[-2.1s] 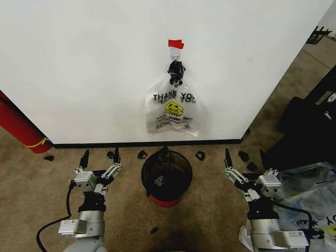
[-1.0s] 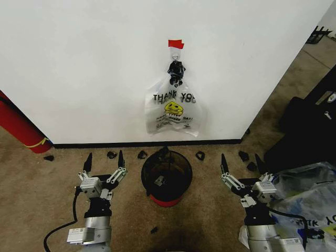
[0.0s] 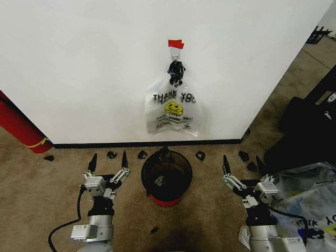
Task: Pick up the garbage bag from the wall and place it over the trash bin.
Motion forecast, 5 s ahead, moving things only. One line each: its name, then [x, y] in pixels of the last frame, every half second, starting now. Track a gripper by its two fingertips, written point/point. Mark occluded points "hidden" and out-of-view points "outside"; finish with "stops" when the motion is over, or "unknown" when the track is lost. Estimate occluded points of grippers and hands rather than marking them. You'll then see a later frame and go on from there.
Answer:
robot's left gripper: [96, 155]/[123, 152] [95, 155]/[122, 152] [95, 154]/[122, 152] [94, 153]/[121, 150] [95, 154]/[121, 152] [95, 156]/[121, 153] [92, 157]/[118, 154] [90, 158]/[116, 155] [89, 158]/[115, 154] stops
robot's right gripper: [254, 158]/[227, 158] [253, 159]/[225, 159] [252, 159]/[224, 160] [249, 158]/[222, 159] [233, 149]/[214, 151] [222, 131]/[207, 133] [198, 112]/[186, 113] [187, 94]/[175, 94] [180, 86]/[171, 85] [179, 84]/[173, 83] [179, 82]/[176, 82]

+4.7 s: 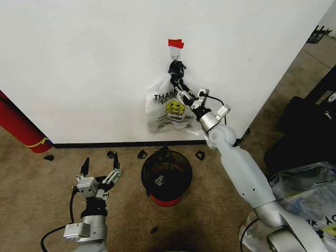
clear plastic bag with blue handles: [175, 106] [174, 106] [174, 106] [173, 106] [176, 109] [179, 110] [184, 111] [188, 115] [191, 123] [190, 135] [177, 159]
robot's left gripper: [89, 158]/[115, 154] [86, 158]/[113, 153] [87, 158]/[113, 154] [89, 158]/[115, 153] [90, 158]/[117, 154] [92, 157]/[118, 153] [94, 156]/[120, 152] [93, 154]/[119, 151] [94, 154]/[120, 151] stops
robot's right gripper: [180, 83]/[174, 82] [178, 81]/[177, 81] [179, 82]/[179, 82] [182, 92]/[182, 92] [185, 108]/[185, 108] [192, 124]/[192, 124] [198, 141]/[198, 141] [204, 158]/[204, 158] [208, 178]/[208, 178] [205, 194]/[205, 194] [202, 189]/[202, 189]

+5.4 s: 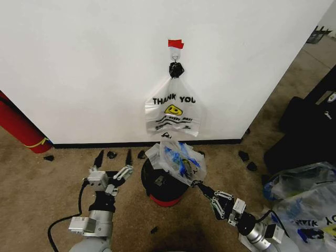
clear plastic bag with blue handles: [177, 160] [176, 160] [177, 160] [177, 160] [177, 160] [178, 159] [180, 154] [184, 149] [186, 152] [191, 154] [194, 160]
robot's left gripper: [101, 152]/[126, 151] [139, 154]/[161, 160] [159, 157]/[178, 162] [165, 162]/[182, 165] [173, 165]/[188, 168] [180, 165]/[185, 167] [181, 160]/[181, 160] [176, 140]/[176, 140] [174, 147]/[175, 147] [193, 153]/[193, 153] [198, 155]/[198, 155]
robot's right gripper: [200, 186]/[200, 186] [194, 183]/[194, 183] [196, 181]/[196, 182] [198, 181]/[198, 181] [200, 181]/[200, 181] [201, 180]/[201, 180] [201, 179]/[201, 179] [210, 172]/[203, 183] [243, 124]/[223, 140] [235, 136]/[217, 150] [216, 156]/[201, 168]

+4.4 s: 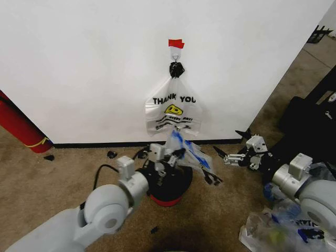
clear plastic bag with blue handles: [190, 153] [194, 159] [197, 165] [200, 168] [199, 163] [198, 158] [194, 150] [185, 138] [172, 143] [161, 149] [161, 157]
robot's left gripper: [184, 150]/[184, 150] [198, 156]/[198, 156] [197, 152]/[197, 152] [195, 152]/[195, 153] [194, 153]/[194, 153] [193, 151]/[193, 151] [171, 133]/[171, 133] [164, 118]/[164, 118] [147, 125]/[147, 125] [144, 127]/[144, 127] [147, 143]/[147, 143]
robot's right gripper: [235, 133]/[216, 147] [220, 150]/[205, 162] [213, 166]/[196, 172] [218, 174]/[201, 176] [212, 173]/[205, 174] [211, 171]/[210, 171] [209, 139]/[209, 139] [203, 124]/[203, 124] [188, 136]/[188, 136] [170, 135]/[170, 135] [168, 149]/[168, 149]

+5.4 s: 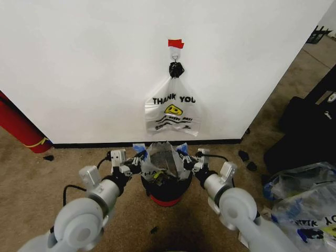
clear plastic bag with blue handles: [163, 163] [161, 167] [162, 172] [166, 177] [164, 183] [165, 186] [167, 186] stops
robot's left gripper: [144, 151]/[144, 151] [137, 163]/[137, 163] [135, 178]/[135, 178] [133, 189]/[133, 189] [131, 196]/[131, 196] [137, 192]/[137, 192] [137, 188]/[137, 188] [137, 194]/[142, 194] [134, 203]/[151, 205] [126, 190]/[147, 191] [115, 156]/[137, 159]
robot's right gripper: [179, 151]/[179, 151] [181, 164]/[181, 164] [189, 175]/[189, 175] [197, 183]/[197, 183] [192, 190]/[192, 190] [191, 185]/[191, 185] [194, 180]/[194, 180] [197, 184]/[193, 184] [210, 190]/[195, 191] [222, 188]/[202, 190] [230, 171]/[208, 172]

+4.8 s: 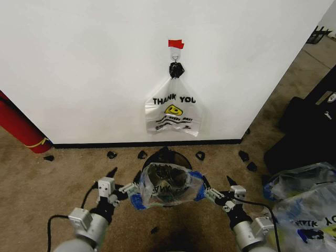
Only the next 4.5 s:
clear plastic bag with blue handles: [169, 186] [169, 186] [169, 186] [168, 185] [167, 185] [167, 184] [166, 181] [162, 176] [162, 173] [160, 171]
black mesh trash bin with red base: [167, 177] [167, 177] [167, 177] [167, 177] [167, 177] [168, 176] [165, 172] [157, 167] [154, 169] [151, 170]
robot's left gripper: [117, 169]/[140, 172] [124, 150]/[143, 157] [151, 139]/[164, 150] [158, 146]/[166, 158] [159, 148]/[165, 157] [161, 154]/[162, 155] [159, 149]/[160, 150] [141, 146]/[142, 146] [135, 153]/[135, 153] [130, 162]/[130, 162]
robot's right gripper: [226, 177]/[205, 177] [239, 155]/[213, 159] [281, 155]/[246, 156] [289, 151]/[252, 151] [287, 151]/[251, 151] [291, 152]/[255, 150] [289, 150]/[253, 148] [285, 152]/[251, 149] [280, 155]/[247, 152] [272, 159]/[241, 157]

